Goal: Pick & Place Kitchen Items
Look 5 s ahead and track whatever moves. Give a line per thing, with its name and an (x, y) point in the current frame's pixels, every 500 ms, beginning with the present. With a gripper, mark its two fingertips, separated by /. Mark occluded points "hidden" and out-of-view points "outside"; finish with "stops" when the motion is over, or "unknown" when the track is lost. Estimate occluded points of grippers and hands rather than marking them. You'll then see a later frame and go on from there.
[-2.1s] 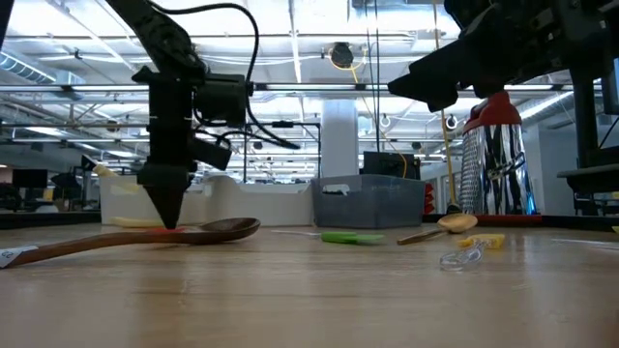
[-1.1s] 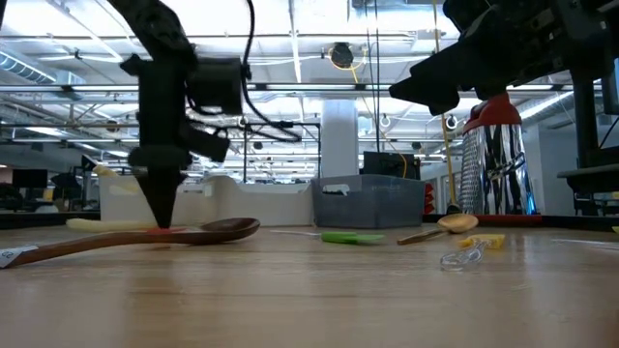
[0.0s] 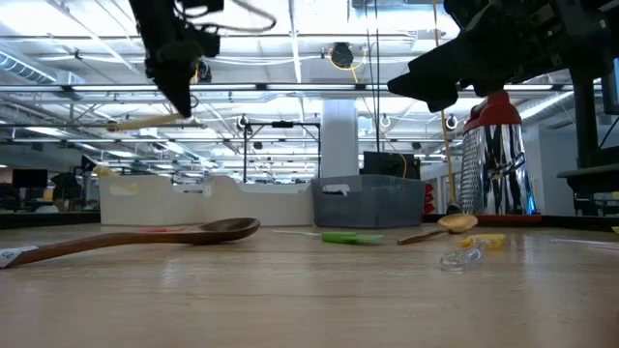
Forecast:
cream plastic utensil: (148, 122) (138, 147) (128, 173) hidden hidden hidden hidden hidden hidden hidden hidden
clear plastic utensil with red tape: (131, 232) (131, 232) (131, 232) (131, 232) (131, 232) (131, 232) (131, 232) (130, 232) (125, 232) (113, 231) (116, 233)
robot's left gripper: (189, 118)/(190, 118) (170, 156)/(172, 156) (145, 183)/(146, 183) (167, 188)/(171, 191) (173, 187)/(181, 189) (186, 141)/(196, 139) (186, 127)/(200, 118) (188, 163)/(204, 150) (172, 230)/(193, 226) (174, 225)/(194, 221) (154, 216)/(178, 211)
robot's right gripper: (414, 74)/(397, 88) (414, 74)/(397, 88) (414, 74)/(397, 88) (414, 74)/(397, 88) (414, 74)/(397, 88) (414, 75)/(396, 88) (415, 76)/(397, 91) (418, 88)/(401, 103) (419, 90)/(402, 104) (429, 95)/(411, 109) (427, 87)/(409, 102)

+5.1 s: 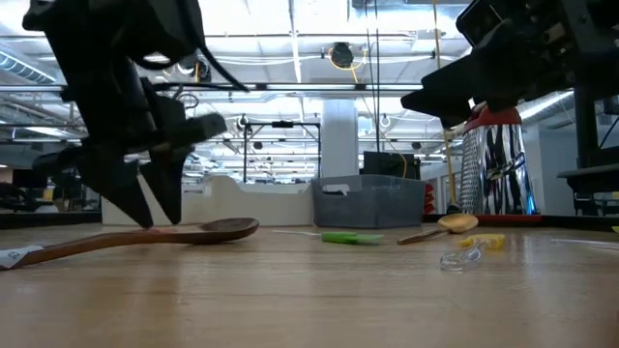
clear plastic utensil with red tape: (116, 233) (109, 232) (98, 229) (137, 198) (222, 136) (259, 124) (267, 172) hidden hidden hidden hidden
robot's left gripper: (150, 224)/(175, 221) (141, 240)/(167, 238) (143, 240)/(160, 240) (176, 220)/(179, 220) (263, 118)/(264, 118) (289, 108)/(290, 108) (290, 160)/(290, 160) (275, 206)/(276, 208) (278, 205)/(280, 209) (287, 188)/(292, 195) (245, 121)/(251, 117)
robot's right gripper: (424, 88)/(408, 103) (419, 92)/(406, 105) (420, 92)/(406, 105) (420, 92)/(406, 105) (418, 87)/(405, 100) (418, 88)/(405, 100) (419, 91)/(405, 103) (420, 94)/(406, 104) (420, 94)/(406, 104) (420, 94)/(406, 104) (423, 102)/(409, 115)

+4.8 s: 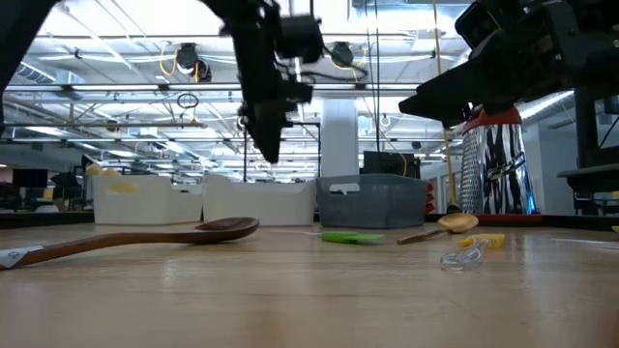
robot's left gripper: (269, 158)/(273, 161) (219, 53)/(221, 43) (150, 9)/outside (50, 58)/(19, 31) outside outside outside outside outside outside outside

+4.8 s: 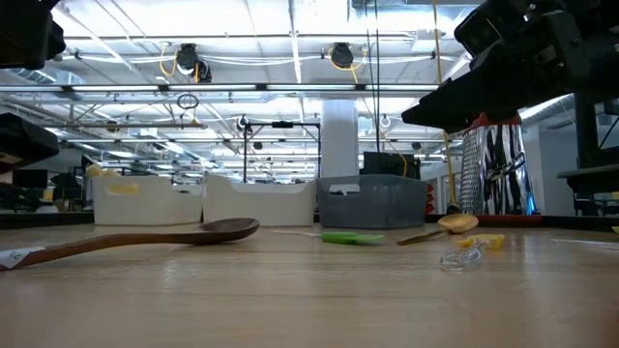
clear plastic utensil with orange tape: hidden hidden hidden (151, 198) (259, 127) (266, 152) hidden hidden hidden hidden hidden
robot's left gripper: outside outside (101, 187)/(101, 187) (230, 168)/(230, 168) (298, 104)/(298, 104) (298, 128)/(298, 128) (297, 173)/(297, 173) (287, 205)/(287, 205) (287, 205)/(288, 208) (298, 188)/(298, 193) (321, 124)/(322, 125)
robot's right gripper: (424, 106)/(410, 116) (424, 106)/(410, 116) (424, 106)/(410, 116) (424, 106)/(410, 116) (424, 106)/(410, 116) (424, 106)/(410, 116) (424, 104)/(409, 115) (424, 104)/(409, 114) (424, 104)/(409, 114) (424, 104)/(409, 115) (429, 119)/(415, 130)

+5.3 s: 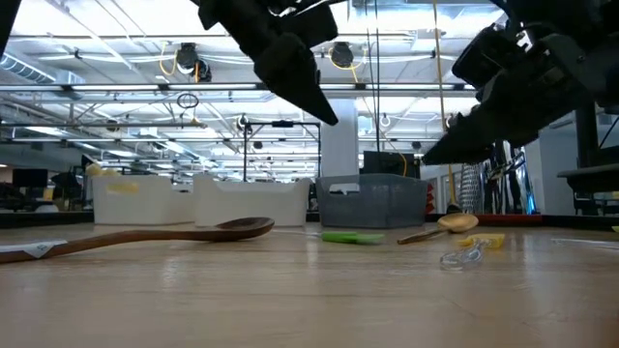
clear plastic utensil with green tape: (331, 236) (331, 236) (331, 236) (331, 236) (323, 222) (309, 198) (296, 174) (283, 132) (267, 153) (255, 173) hidden
robot's left gripper: (335, 120)/(334, 120) (348, 120)/(346, 118) (361, 155)/(356, 155) (372, 216)/(356, 226) (352, 244)/(336, 250) (347, 242)/(345, 243) (344, 179)/(344, 180) (330, 127)/(330, 127) (300, 149)/(301, 149) (285, 178)/(286, 179) (271, 193)/(273, 194)
robot's right gripper: (443, 145)/(430, 156) (491, 188)/(467, 190) (489, 183)/(465, 186) (493, 181)/(470, 186) (493, 176)/(469, 183) (490, 171)/(467, 178) (484, 166)/(463, 174) stops

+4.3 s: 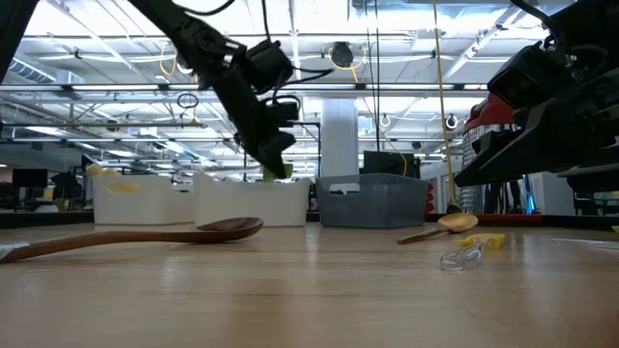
clear plastic utensil with yellow tape: (471, 251) (471, 251) (471, 251) (471, 251) (471, 251) (471, 251) (471, 251) (471, 251) (461, 250) (437, 246) (412, 243)
robot's left gripper: (284, 174)/(285, 174) (276, 188)/(277, 189) (270, 193)/(274, 194) (280, 150)/(286, 148) (296, 97)/(299, 90) (295, 75)/(299, 66) (292, 67)/(297, 58) (283, 43)/(286, 32) stops
robot's right gripper: (480, 168)/(460, 175) (480, 168)/(460, 175) (474, 155)/(453, 160) (455, 110)/(435, 120) (485, 119)/(447, 125) (500, 196)/(462, 193) (495, 204)/(462, 202) (501, 209)/(469, 208) (499, 206)/(467, 206) (500, 229)/(464, 228) (501, 264)/(475, 258)

